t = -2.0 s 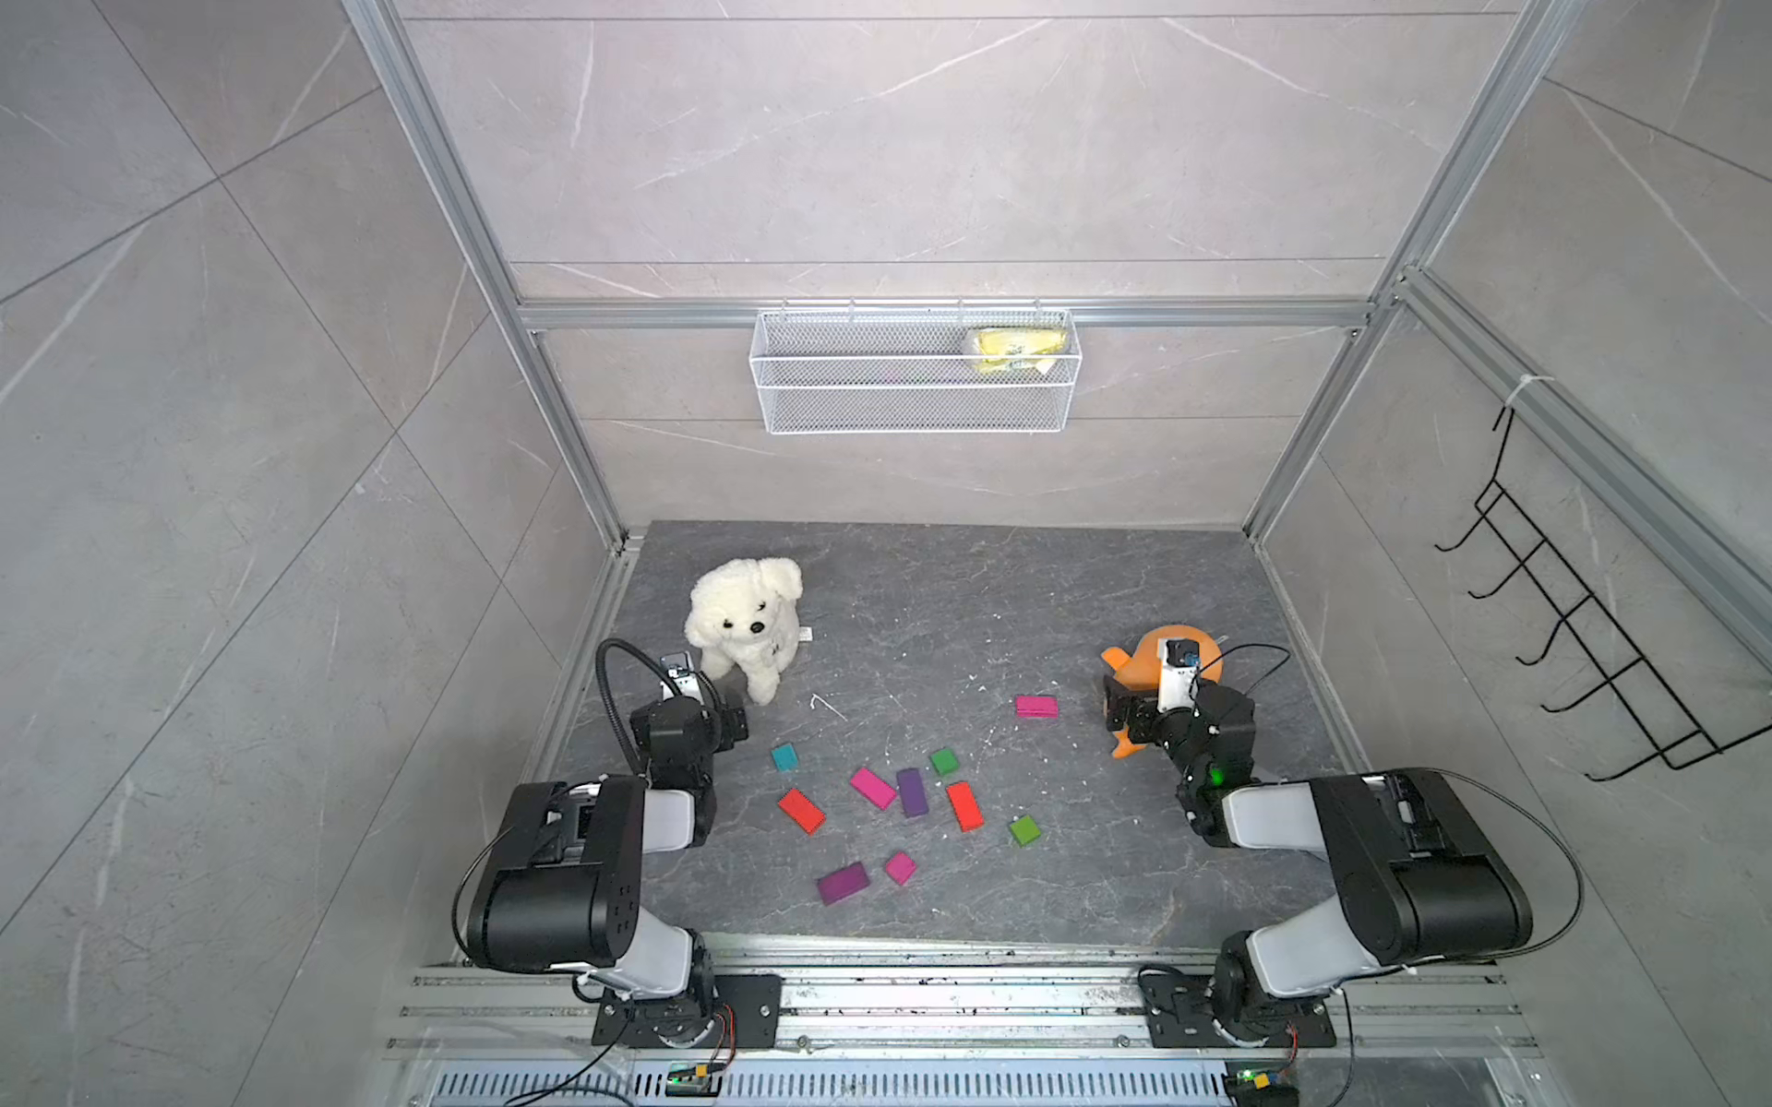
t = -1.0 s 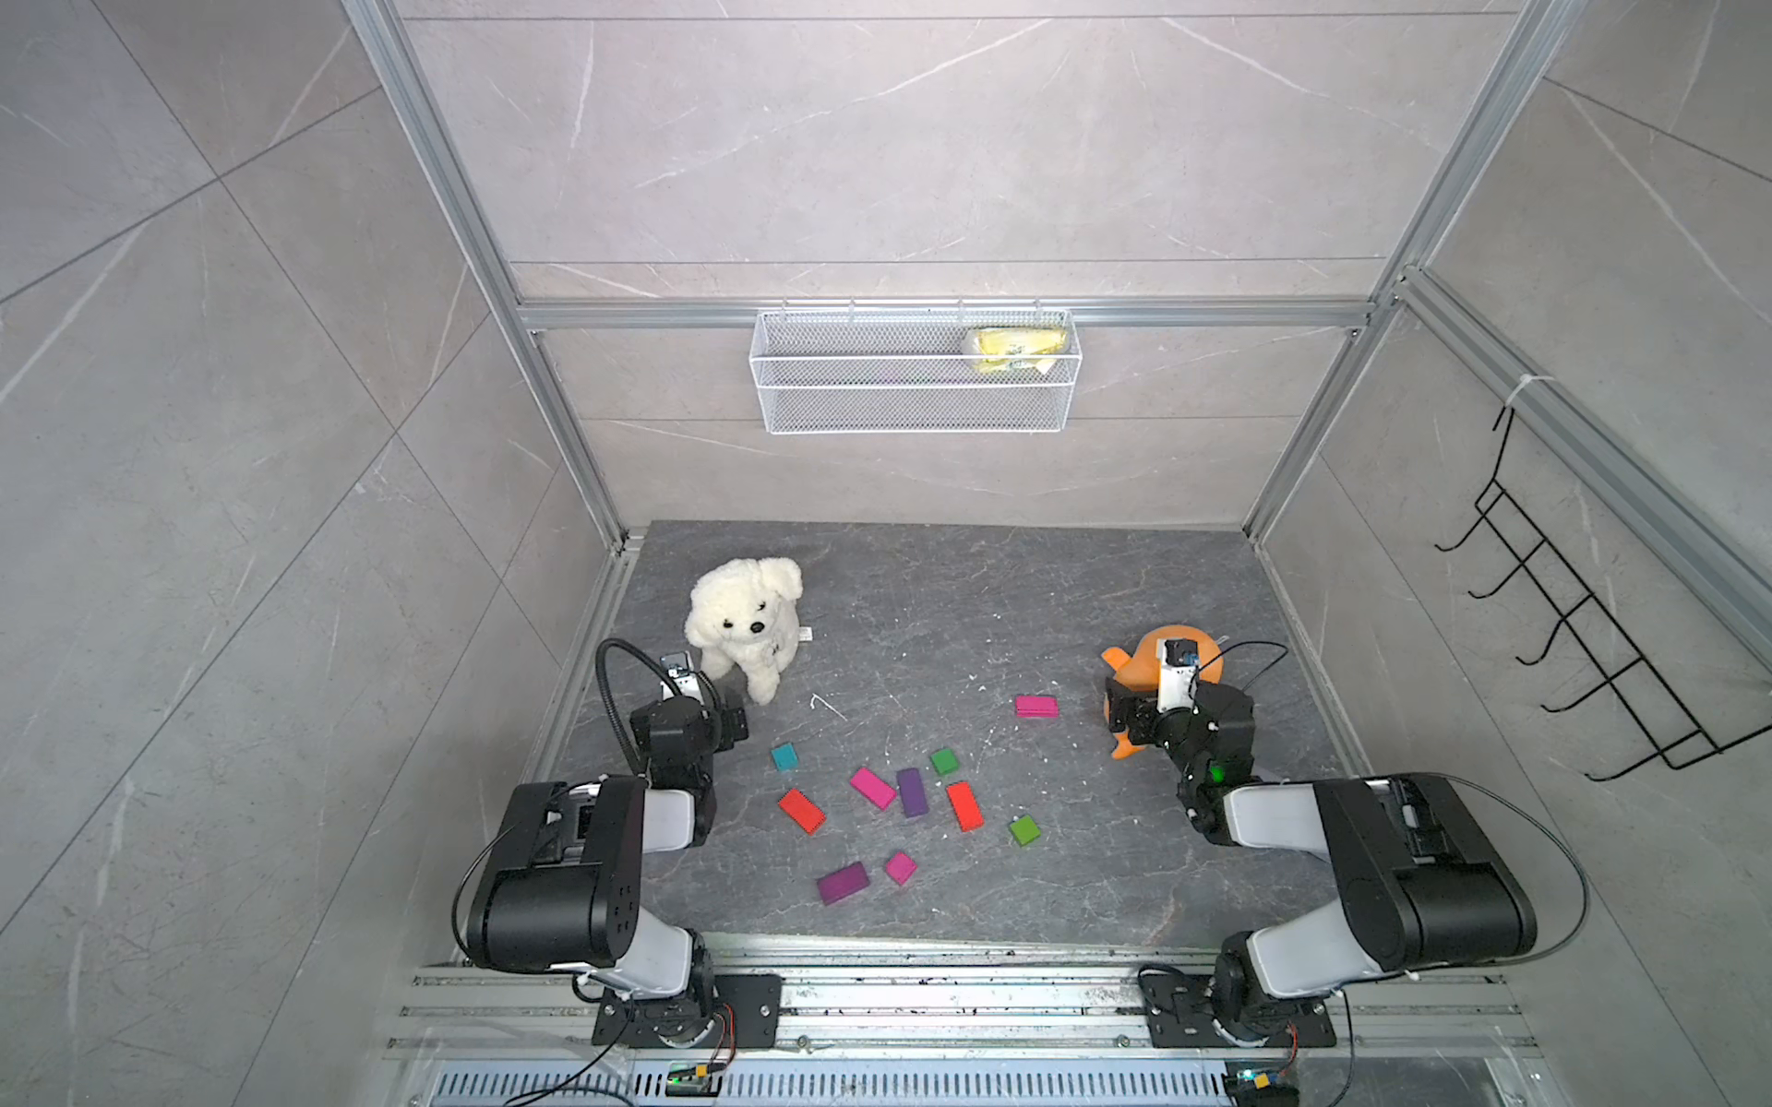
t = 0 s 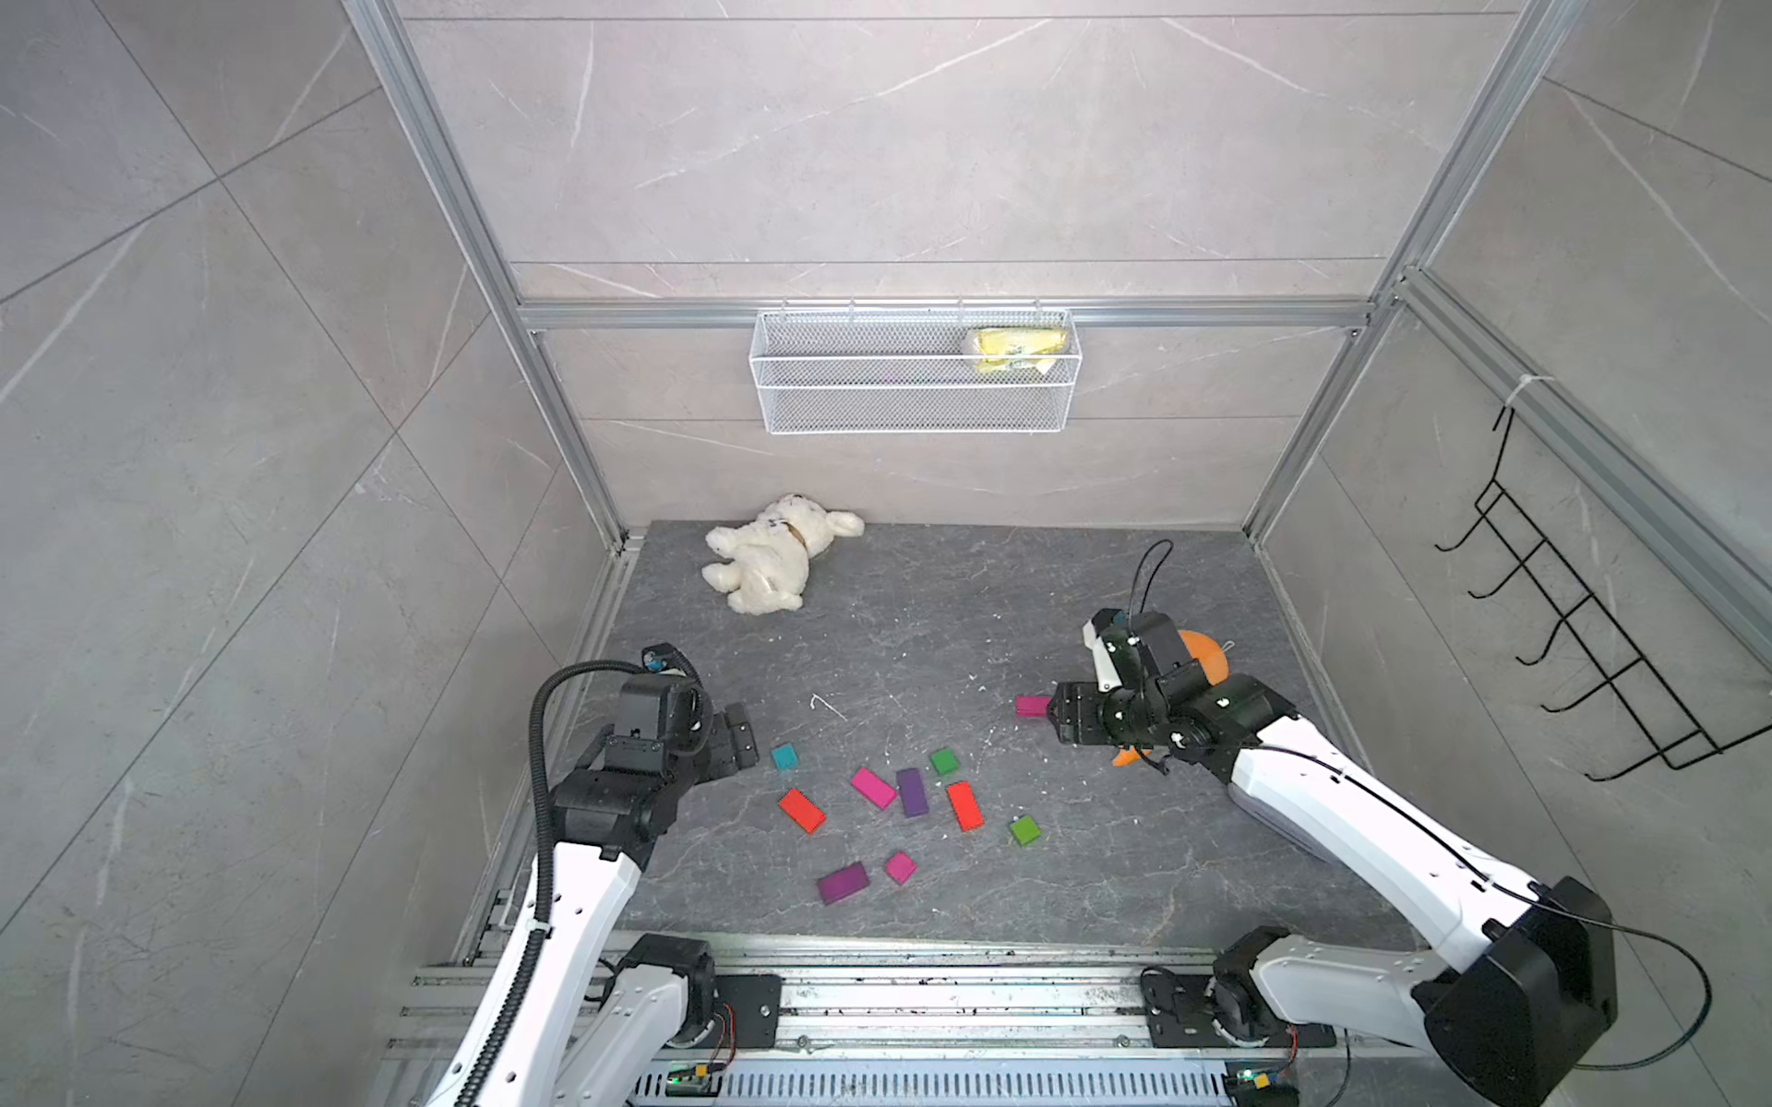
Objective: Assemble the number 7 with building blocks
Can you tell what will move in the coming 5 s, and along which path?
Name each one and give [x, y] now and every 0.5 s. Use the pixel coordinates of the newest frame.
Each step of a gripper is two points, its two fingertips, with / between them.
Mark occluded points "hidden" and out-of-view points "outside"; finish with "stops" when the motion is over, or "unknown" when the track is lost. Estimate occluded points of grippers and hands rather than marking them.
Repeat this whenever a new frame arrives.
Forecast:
robot's left gripper: [673, 738]/[743, 719] [728, 712]/[790, 702] [868, 733]/[929, 732] [903, 755]/[956, 749] [916, 771]/[962, 763] [922, 764]/[966, 755] [936, 758]/[977, 750] [933, 765]/[972, 757] [935, 766]/[960, 761] [942, 745]/[960, 745] [963, 712]/[981, 713]

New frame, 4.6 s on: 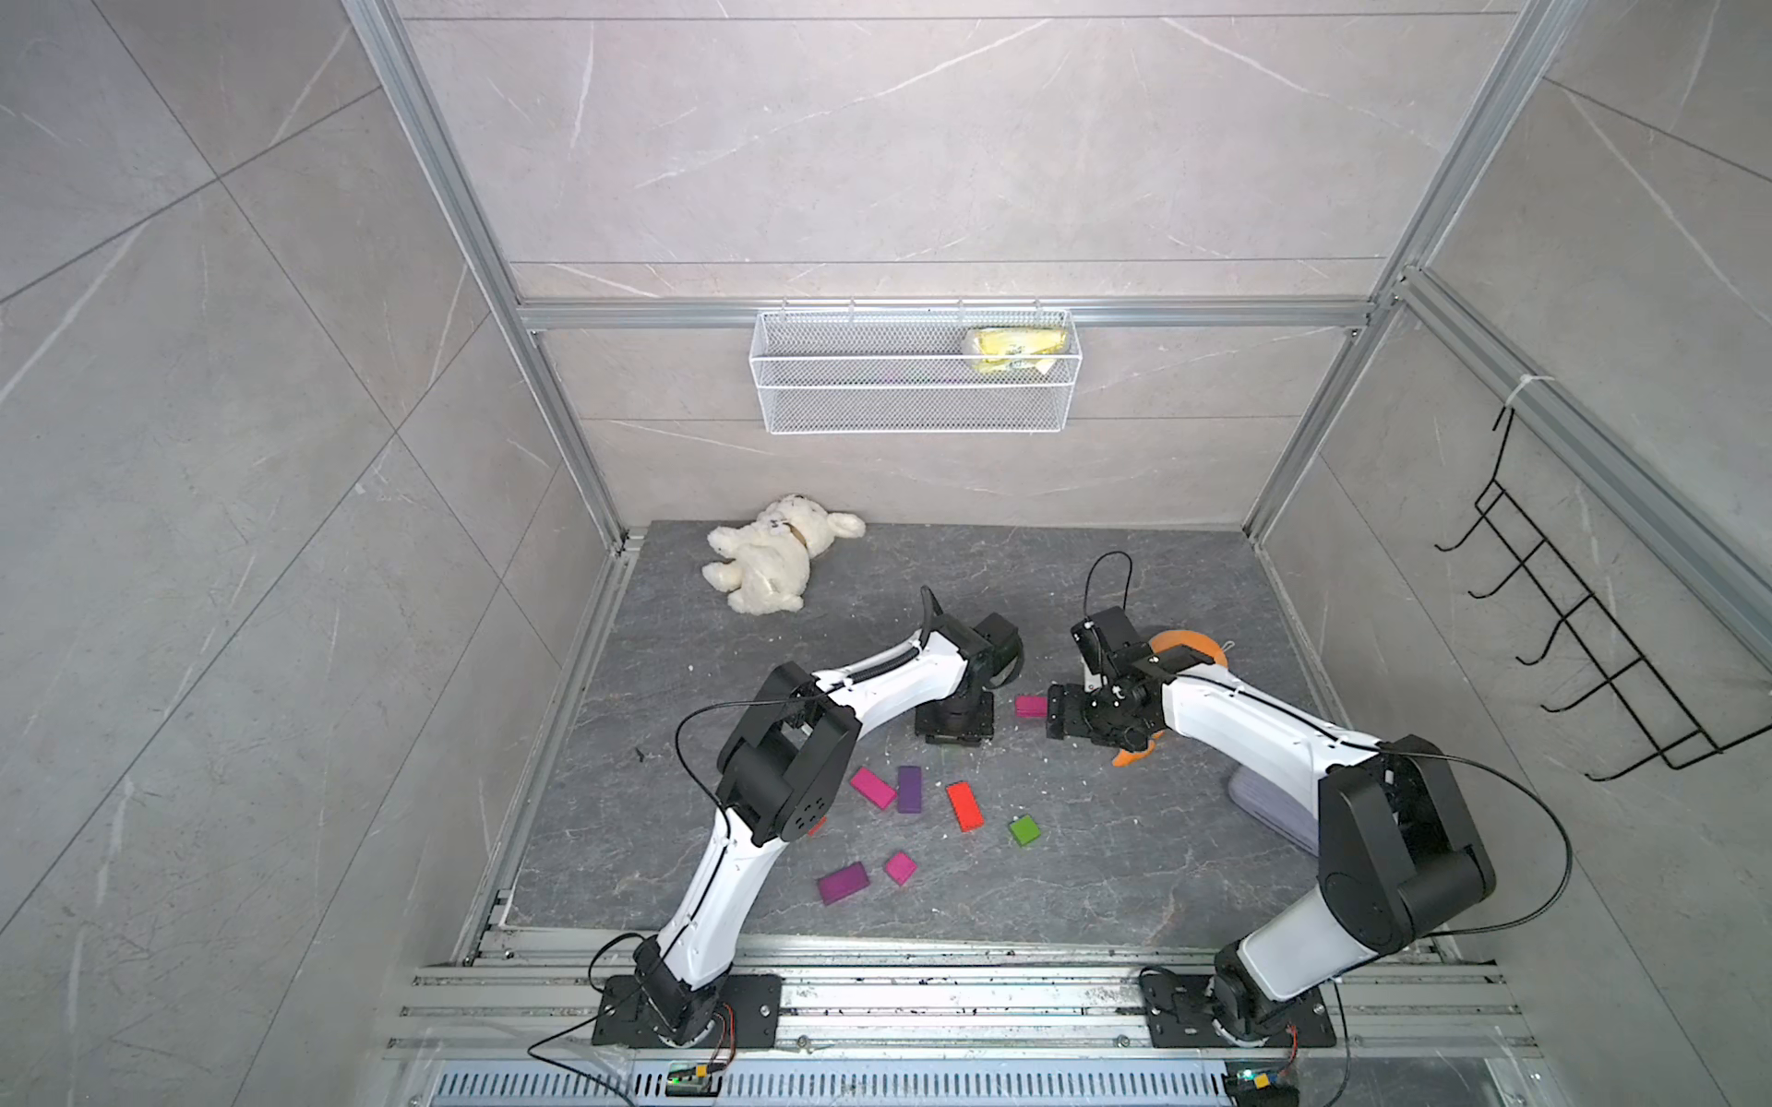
robot's left gripper: [945, 736]/[964, 737] [967, 710]/[985, 711] [978, 709]/[1006, 710] [953, 700]/[991, 697] [956, 688]/[982, 682] [969, 703]/[987, 699] [975, 699]/[988, 695] stops
robot's right gripper: [1048, 726]/[1102, 734] [1033, 723]/[1083, 732] [1040, 711]/[1078, 720] [1042, 701]/[1066, 707] [1038, 701]/[1064, 707] [1040, 707]/[1061, 713] [1037, 703]/[1056, 708] [1035, 705]/[1053, 710] stops

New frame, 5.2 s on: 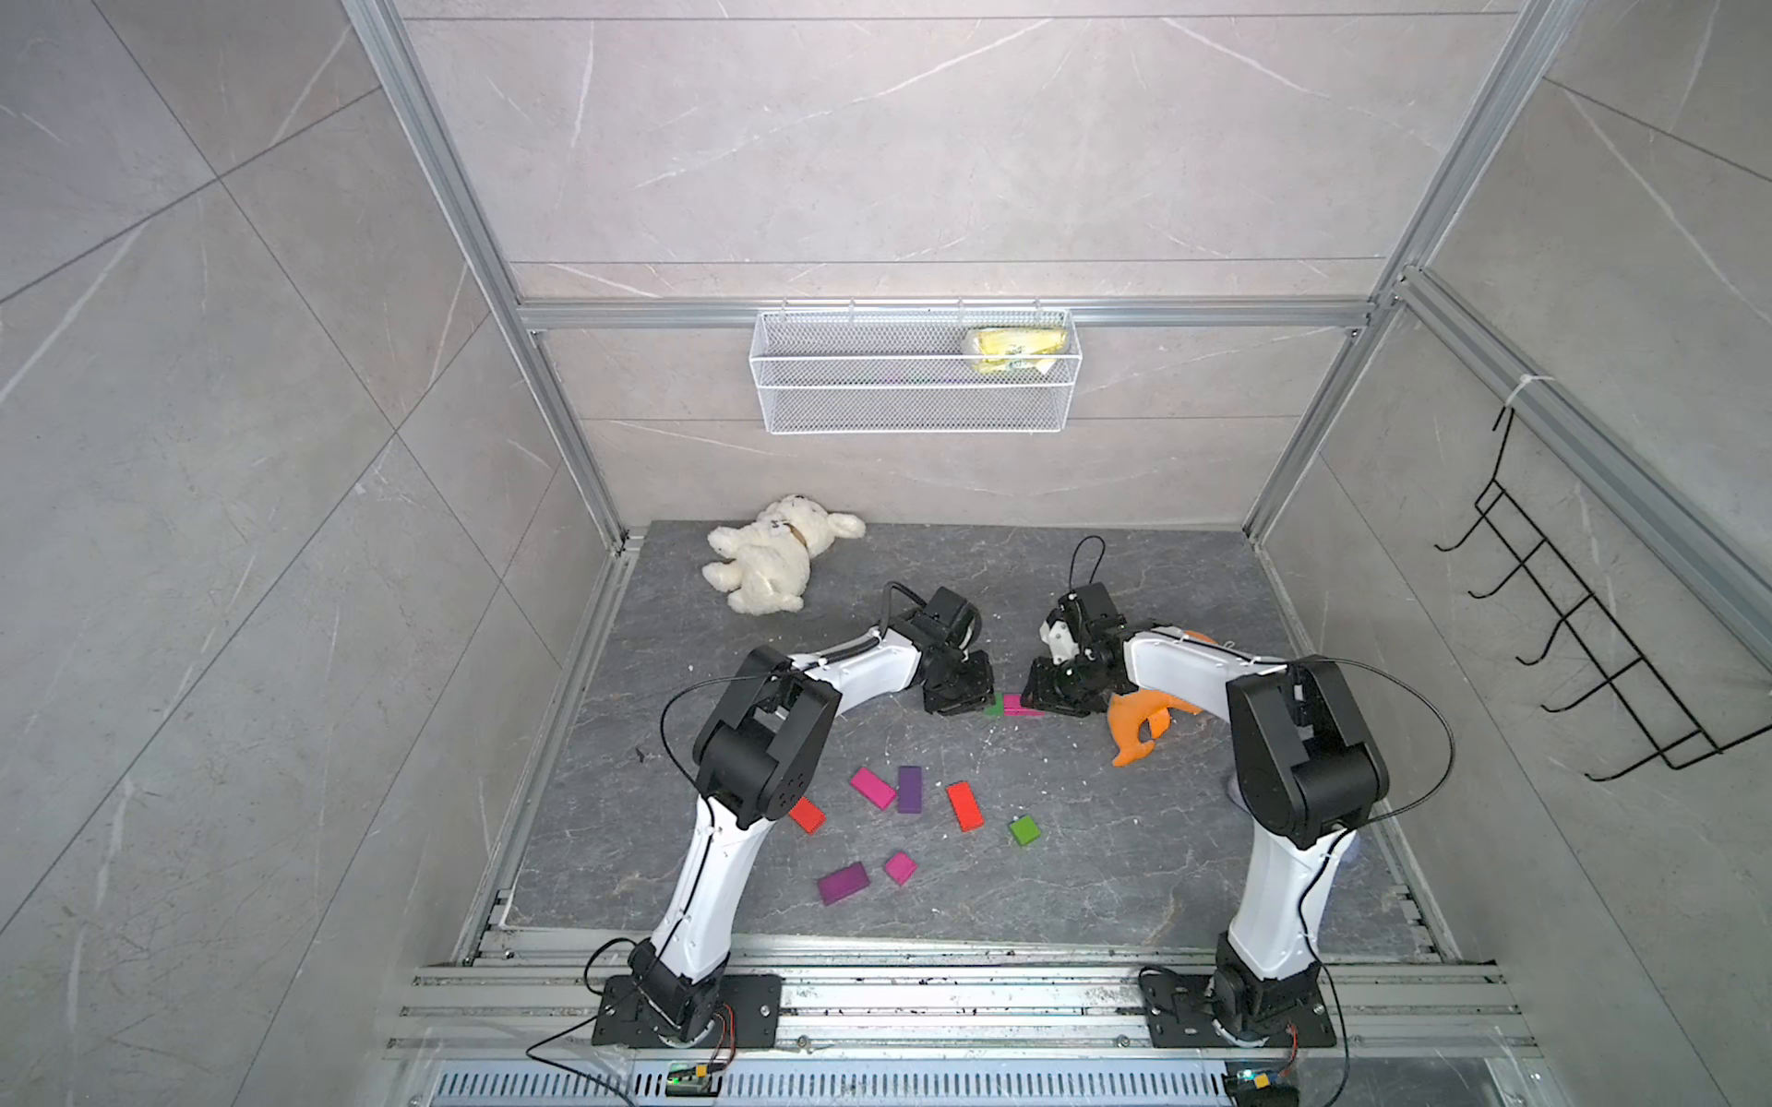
red rectangular block: [963, 805] [963, 805] [963, 805] hidden hidden hidden hidden hidden [1036, 739] stops
robot's left gripper: [987, 701]/[998, 698] [968, 703]/[1008, 693] [870, 710]/[932, 702] [792, 788]/[858, 775] [779, 811]/[845, 795] [781, 812]/[847, 796] [786, 814]/[852, 798] [830, 765]/[893, 751] [861, 748]/[922, 736] stops
robot's right gripper: [1022, 703]/[1041, 707] [1016, 693]/[1052, 699] [997, 753]/[1039, 749] [968, 834]/[1013, 819] [948, 828]/[994, 813] [953, 821]/[986, 811] [963, 808]/[981, 804] [1024, 736]/[1042, 737] stops

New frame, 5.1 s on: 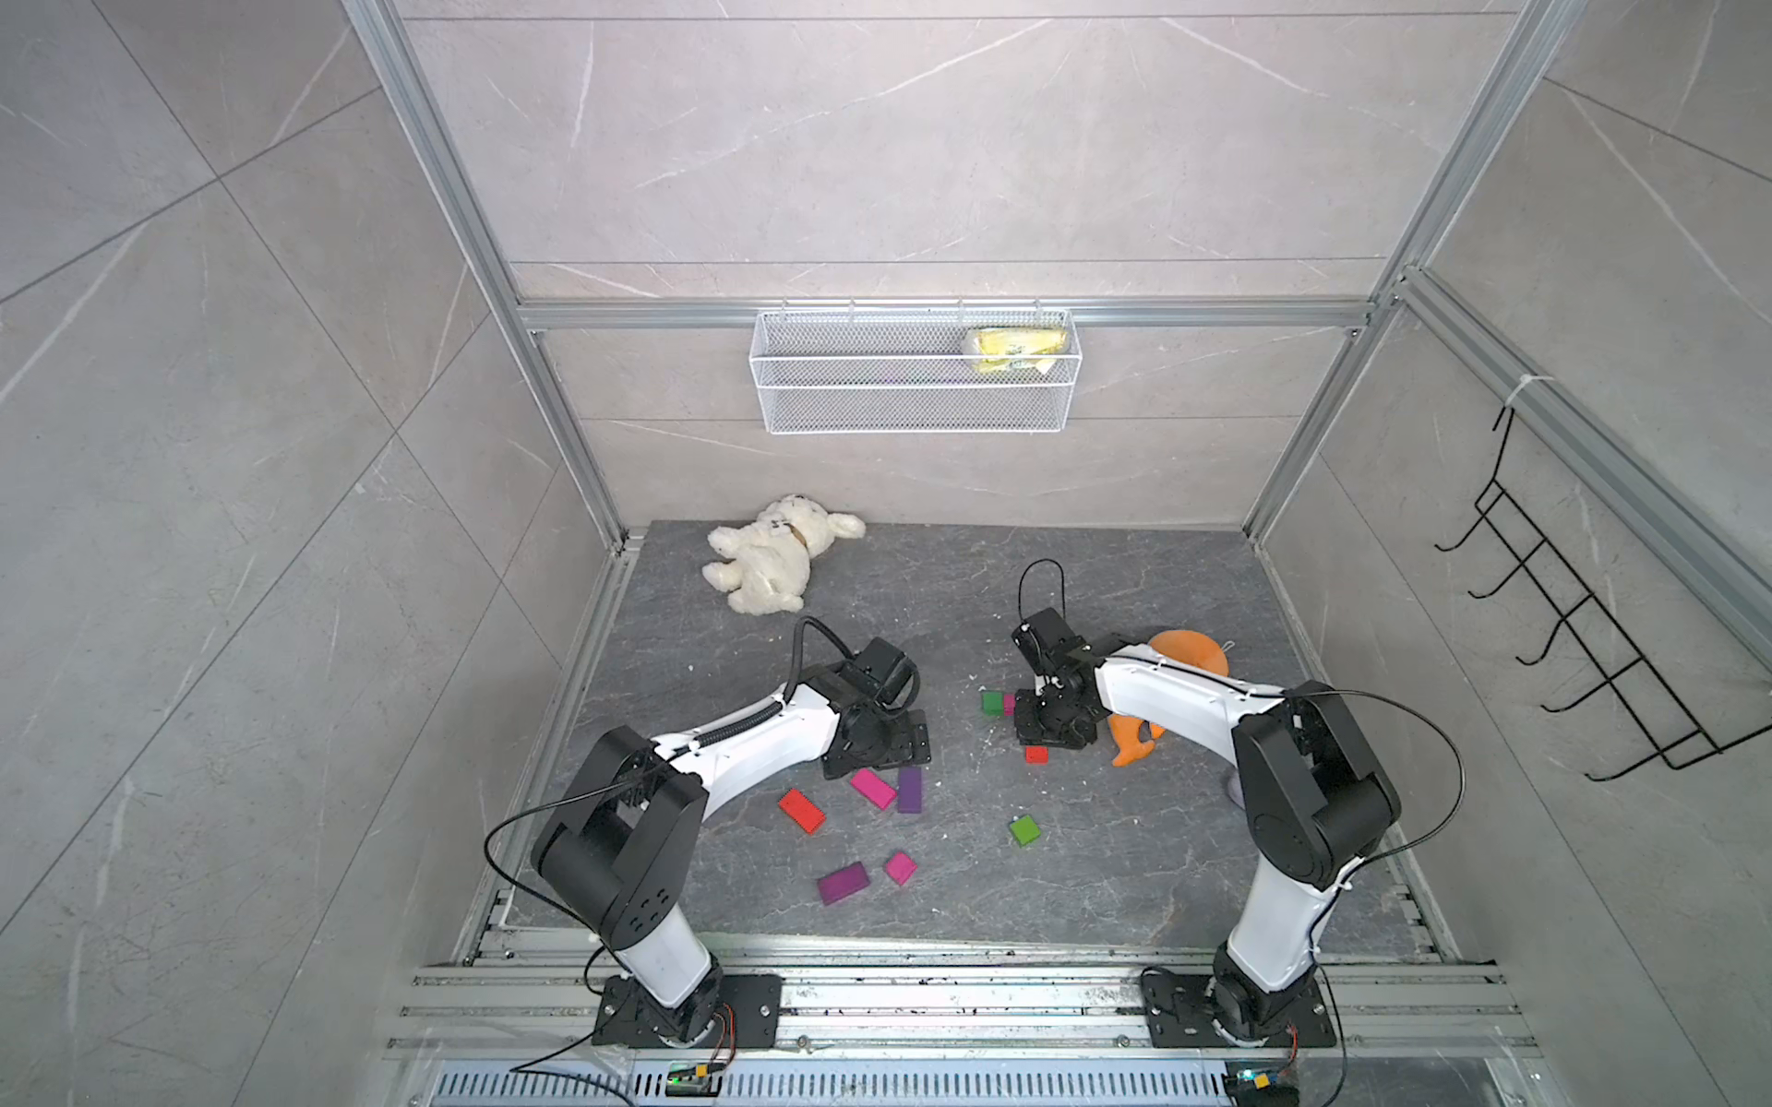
robot's left gripper: [860, 759]/[921, 748] [859, 761]/[921, 749] [859, 761]/[921, 750] [856, 767]/[918, 755] [855, 767]/[917, 755] [854, 770]/[915, 759] [854, 770]/[915, 758] [831, 762]/[896, 748] [748, 794]/[816, 765] stops
robot's right gripper: [1022, 738]/[1048, 740] [1027, 743]/[1045, 744] [1024, 738]/[1044, 738] [1027, 739]/[1050, 740] [1027, 736]/[1048, 736] [1026, 736]/[1047, 736] [1024, 737]/[1050, 737] [997, 714]/[1039, 716] [928, 790]/[970, 786] [891, 787]/[932, 785] [895, 786]/[934, 784]

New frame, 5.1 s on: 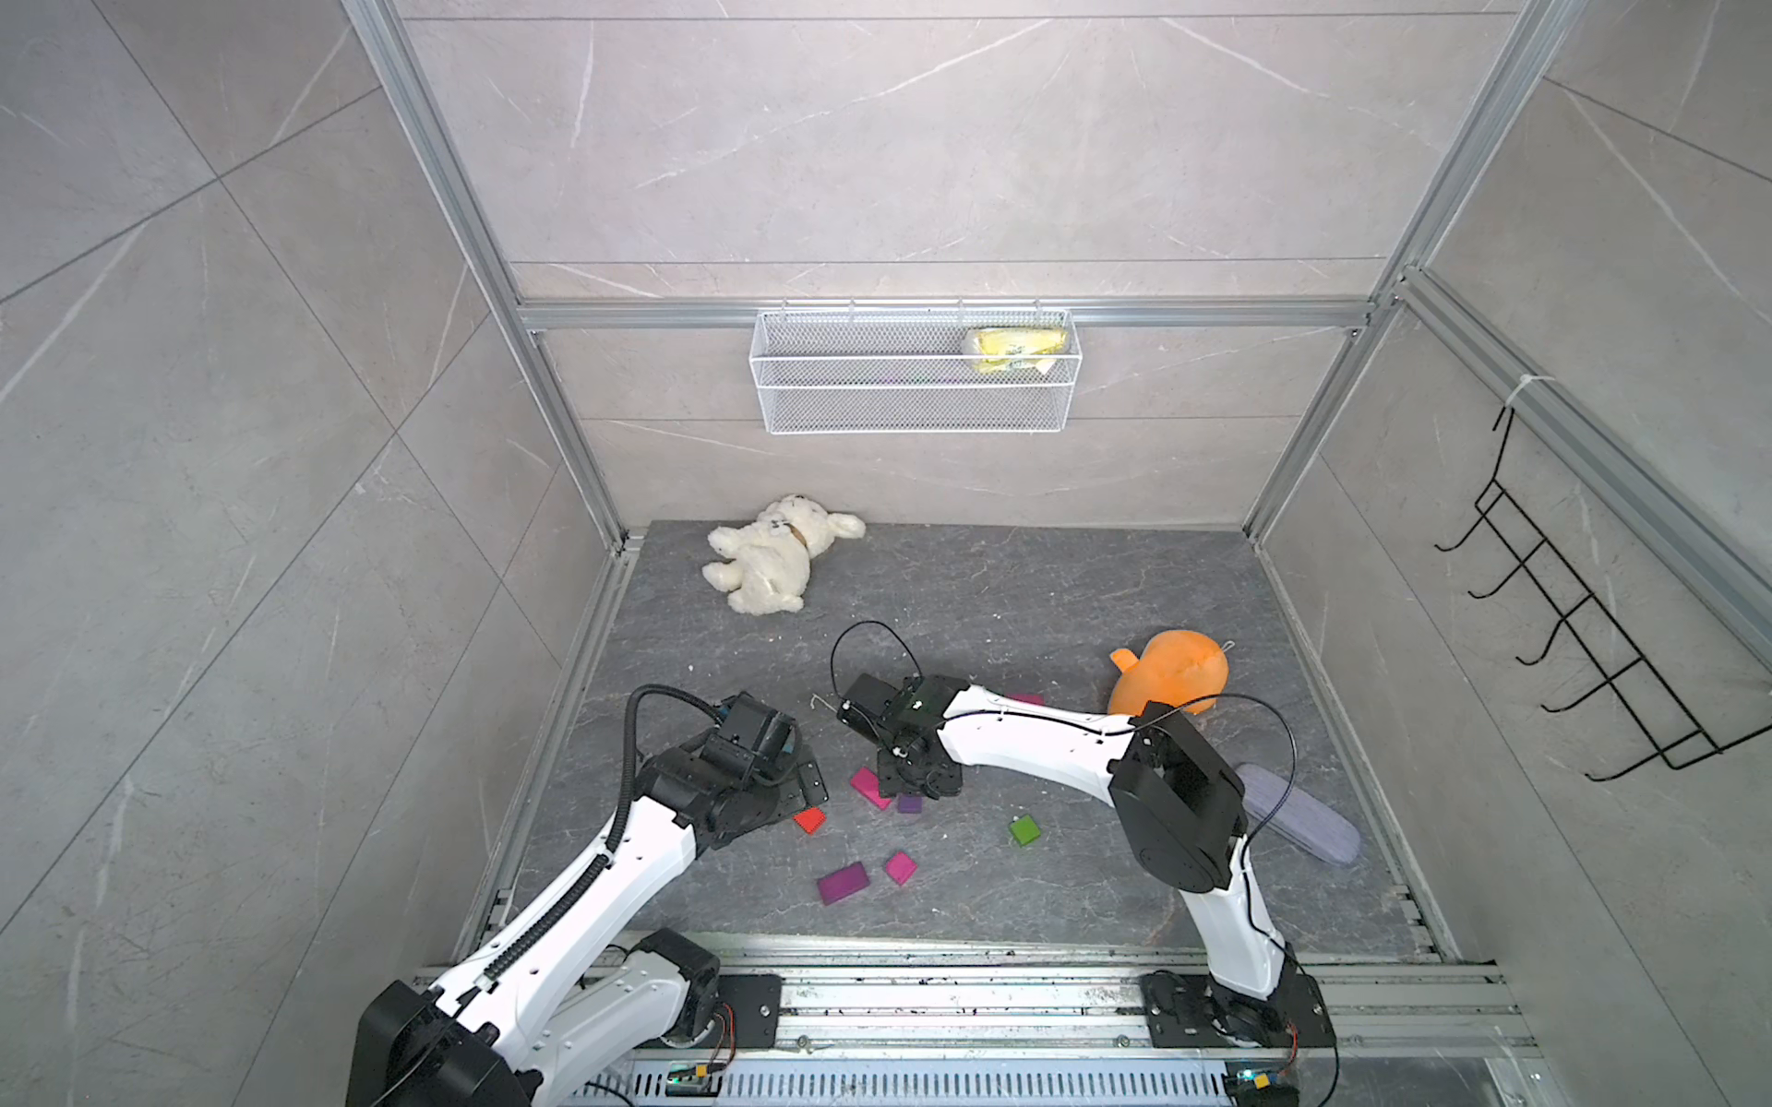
dark purple rectangular block: [908, 789] [914, 792] [927, 775] [989, 773] [1040, 775] stops
robot's left gripper: [746, 808]/[813, 778] [746, 808]/[813, 777] [753, 807]/[819, 778] [786, 795]/[849, 766] [812, 788]/[876, 763] [815, 789]/[879, 764] [827, 794]/[892, 772] stops
robot's right gripper: [896, 784]/[935, 783] [902, 791]/[931, 789] [919, 771]/[938, 771] [1029, 757]/[1048, 759] [1033, 776]/[1052, 777] [1026, 783]/[1060, 785] [1039, 779]/[1070, 781] [1035, 786]/[1062, 789] stops

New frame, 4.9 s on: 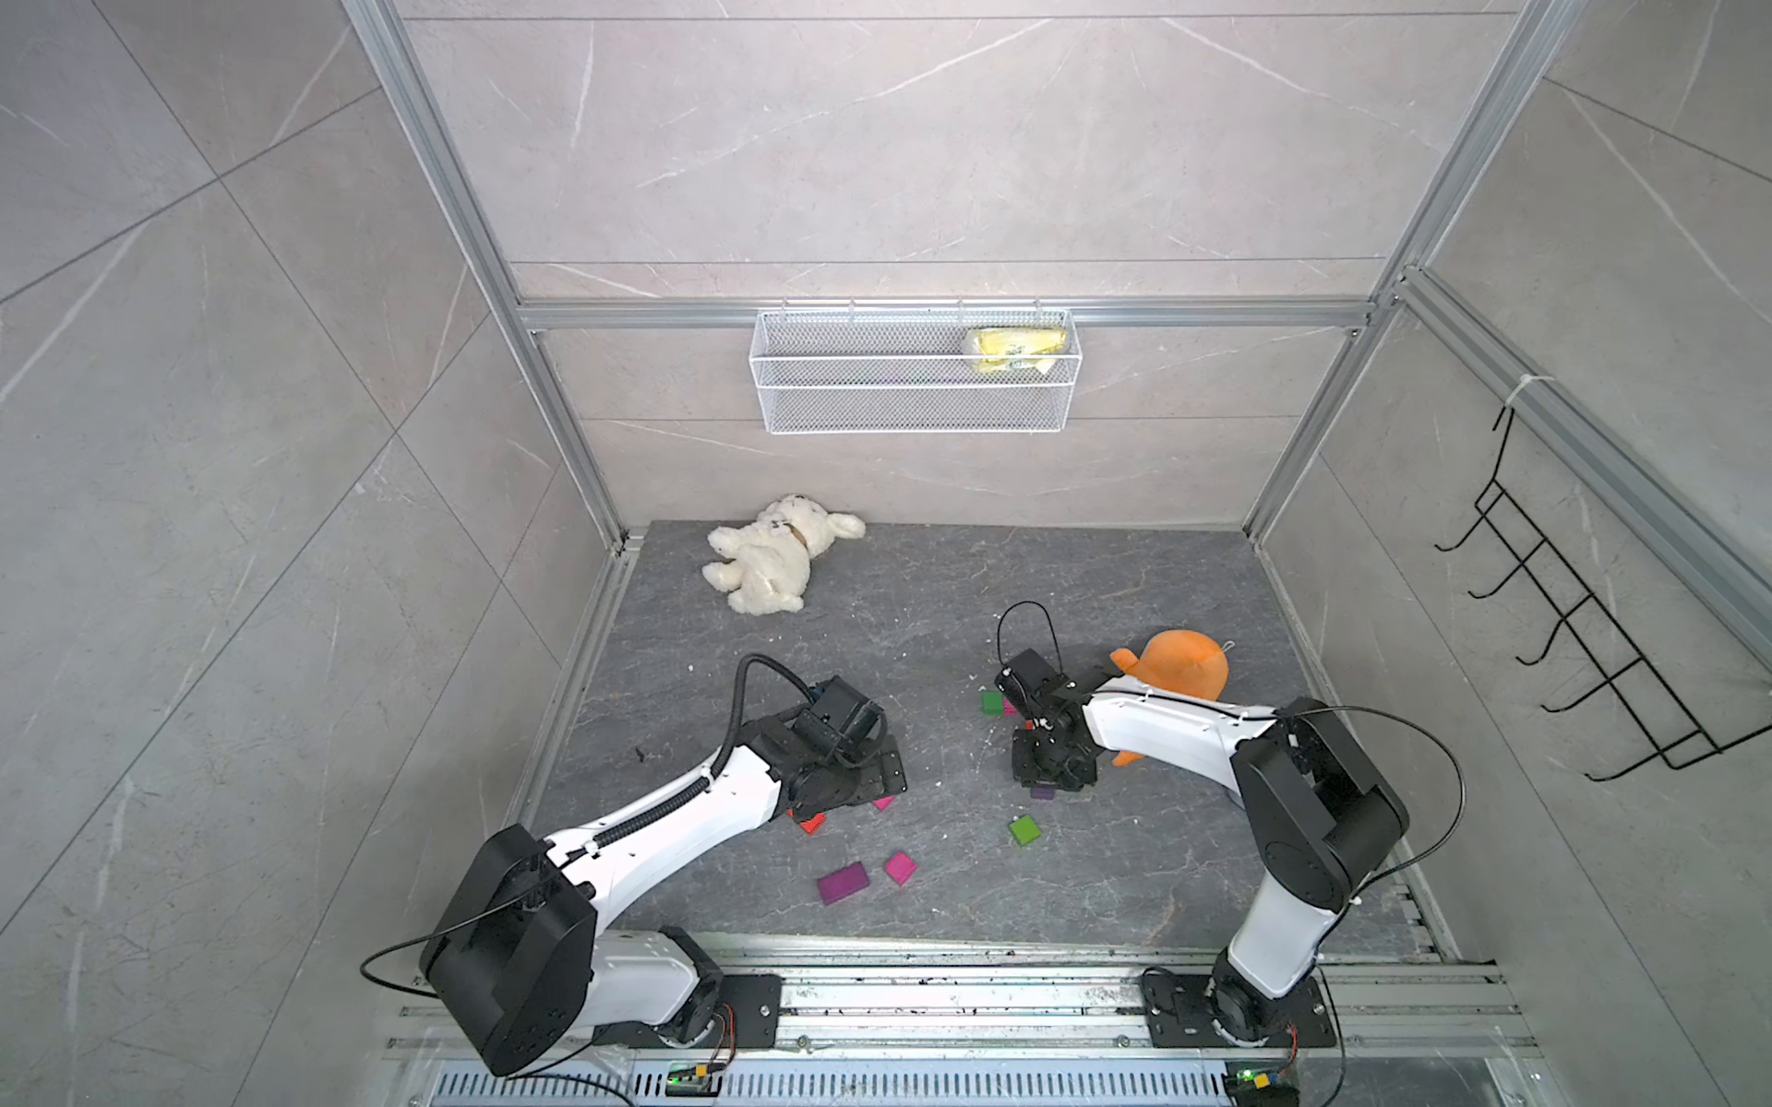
robot's right gripper: [1030, 781]/[1051, 782] [1029, 778]/[1049, 780] [1028, 778]/[1050, 779] [1025, 776]/[1059, 778] [1005, 767]/[1047, 768] [1013, 826]/[1050, 821] [1010, 834]/[1042, 828] [1017, 840]/[1039, 834] [1024, 815]/[1044, 813] [1038, 801]/[1058, 801] [1040, 820]/[1060, 820]

